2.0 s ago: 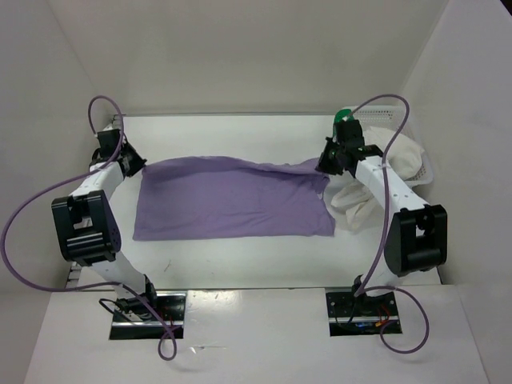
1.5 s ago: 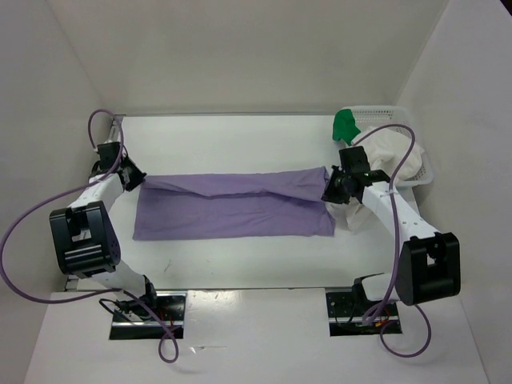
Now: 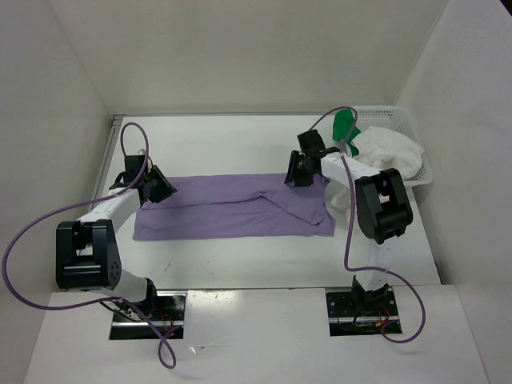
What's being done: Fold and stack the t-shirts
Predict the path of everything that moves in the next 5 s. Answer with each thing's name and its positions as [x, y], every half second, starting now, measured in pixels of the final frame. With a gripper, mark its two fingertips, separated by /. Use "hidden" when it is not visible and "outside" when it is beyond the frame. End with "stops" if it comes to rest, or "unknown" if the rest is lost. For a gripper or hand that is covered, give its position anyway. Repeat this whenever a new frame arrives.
purple t-shirt: [234, 206] [234, 206] [234, 206] [234, 206] [234, 206] [234, 206] [230, 201] [223, 190] [219, 182] [216, 175] [216, 175]
robot's left gripper: [171, 193]/[175, 190] [172, 193]/[177, 190] [173, 191]/[177, 188] [173, 179]/[177, 176] [176, 179]/[180, 176] [179, 188]/[183, 185] [164, 193]/[169, 187] [189, 177]/[196, 172] [181, 177]/[189, 173] [187, 173]/[187, 173] [181, 174]/[182, 174]
robot's right gripper: [285, 182]/[294, 185] [283, 187]/[283, 187] [272, 210]/[272, 210] [262, 212]/[272, 215] [289, 211]/[289, 211] [293, 218]/[295, 219] [294, 195]/[294, 195] [266, 147]/[266, 147] [263, 124]/[263, 124] [238, 163]/[248, 166] [199, 224]/[208, 227]

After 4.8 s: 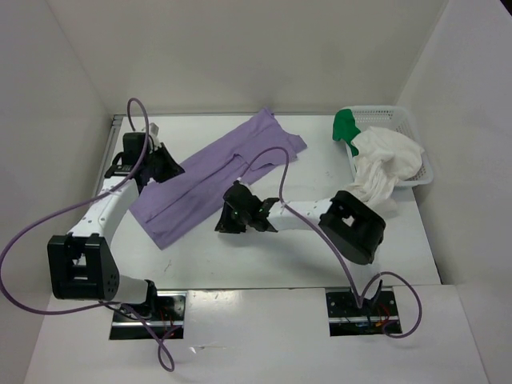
purple t-shirt: [216, 175] [216, 175] [219, 178] [236, 204] [240, 205] [242, 205] [233, 201] [224, 196] stops
robot's left gripper: [183, 171]/[183, 171] [179, 178]/[181, 177] [182, 181]/[185, 179] [205, 164]/[218, 160] [225, 146]/[237, 144] [239, 140]/[239, 140] [202, 137]/[202, 137] [185, 165]/[197, 157] [179, 213]/[183, 210] [189, 239]/[198, 232] [194, 216]/[204, 207]
robot's right gripper: [216, 229]/[219, 230] [185, 228]/[192, 231] [205, 233]/[205, 233] [252, 260]/[252, 260] [268, 249]/[274, 252] [273, 243]/[279, 246] [271, 243]/[280, 246] [263, 244]/[274, 247] [257, 257]/[267, 259] [265, 254]/[265, 254] [268, 225]/[278, 229]

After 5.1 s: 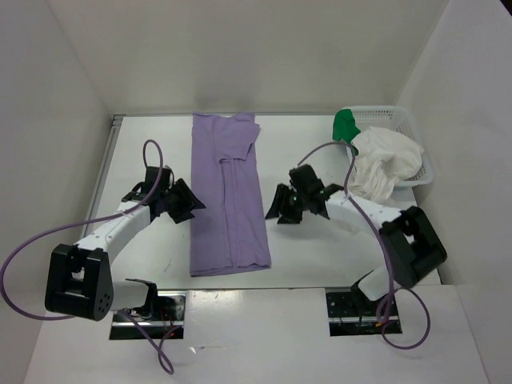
purple t-shirt: [227, 196] [227, 196] [227, 196] [237, 193] [242, 192] [244, 192] [244, 192] [244, 192] [245, 181] [246, 168] [247, 162]
robot's left gripper: [194, 215]/[204, 206] [194, 214]/[205, 206] [193, 216]/[204, 208] [191, 218]/[203, 211] [197, 238]/[209, 232] [190, 254]/[201, 247] [200, 260]/[204, 257] [199, 266]/[206, 260] [203, 251]/[203, 251] [209, 197]/[209, 197] [218, 161]/[218, 161]
robot's right gripper: [267, 218]/[277, 222] [259, 166]/[266, 170] [253, 154]/[256, 156] [266, 155]/[266, 155] [283, 152]/[291, 158] [270, 227]/[279, 231] [270, 259]/[278, 262] [268, 268]/[270, 269] [268, 260]/[268, 260] [276, 197]/[276, 197] [281, 167]/[281, 167]

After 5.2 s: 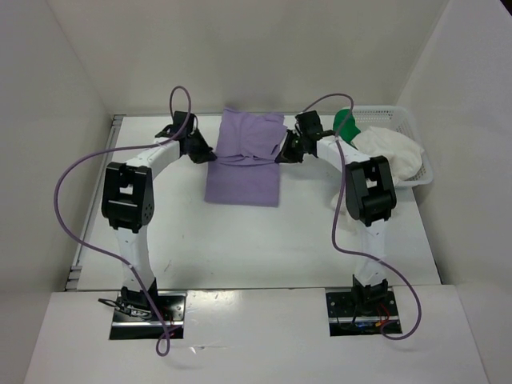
purple t-shirt: [247, 159] [247, 159] [247, 159] [247, 159] [247, 159] [247, 159] [247, 159] [247, 161] [249, 183] [251, 183] [253, 174]
robot's left gripper: [215, 158]/[216, 158] [215, 154]/[221, 150] [220, 193]/[225, 189] [217, 198]/[223, 193] [212, 202]/[219, 197] [197, 205]/[205, 199] [204, 202]/[209, 199] [207, 201]/[207, 201] [202, 220]/[202, 220] [204, 207]/[204, 207] [216, 155]/[216, 155]
robot's right gripper: [277, 161]/[277, 161] [276, 161]/[283, 164] [249, 167]/[249, 167] [241, 169]/[241, 169] [241, 137]/[241, 137] [269, 164]/[269, 164] [272, 202]/[282, 207] [275, 204]/[275, 204] [271, 234]/[271, 234] [284, 221]/[284, 221] [285, 157]/[285, 157]

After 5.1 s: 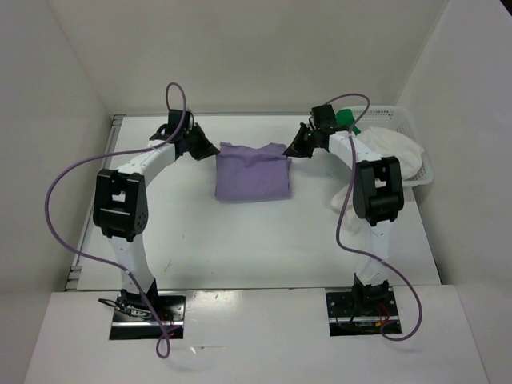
purple t-shirt: [253, 173] [254, 163] [254, 164] [254, 164] [254, 164] [254, 165] [254, 164] [254, 163] [247, 158] [145, 139] [142, 140]
robot's left gripper: [218, 151]/[218, 151] [218, 137]/[223, 133] [228, 154]/[235, 148] [234, 188]/[241, 184] [233, 164]/[240, 159] [226, 149]/[232, 143] [213, 151]/[224, 141] [220, 165]/[230, 160] [225, 148]/[225, 147] [124, 150]/[126, 147] [120, 167]/[130, 147]
robot's right gripper: [285, 154]/[285, 154] [283, 140]/[284, 140] [284, 143]/[284, 143] [275, 179]/[275, 179] [269, 149]/[269, 149] [269, 148]/[269, 148] [271, 131]/[276, 135] [282, 127]/[290, 132] [292, 178]/[301, 183] [293, 182]/[302, 187] [298, 186]/[302, 188]

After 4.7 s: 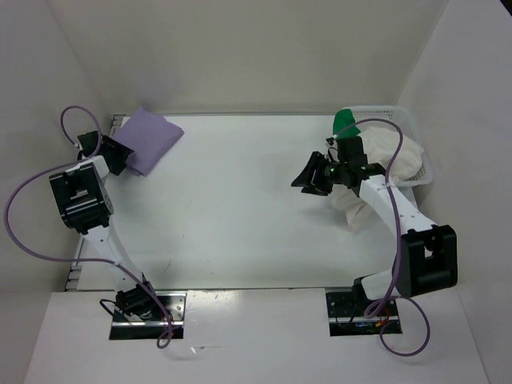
white t-shirt: [378, 174] [378, 174] [378, 174] [377, 170] [374, 163] [303, 161] [239, 212] [240, 210] [240, 210] [238, 206] [234, 188]
robot's left gripper: [125, 164]/[132, 151] [120, 166]/[128, 148] [213, 175]/[220, 171] [245, 206]/[255, 205] [246, 201]/[257, 200] [186, 164]/[195, 155] [183, 177]/[196, 170] [171, 224]/[184, 211] [176, 220]/[184, 212] [182, 208]/[182, 208] [155, 138]/[155, 138]
robot's right gripper: [292, 184]/[301, 190] [306, 184]/[306, 184] [353, 169]/[365, 178] [374, 168]/[385, 177] [387, 146]/[387, 146] [305, 96]/[305, 96] [309, 164]/[313, 168] [271, 226]/[280, 228] [267, 218]/[279, 220] [268, 213]/[268, 213] [281, 133]/[281, 133]

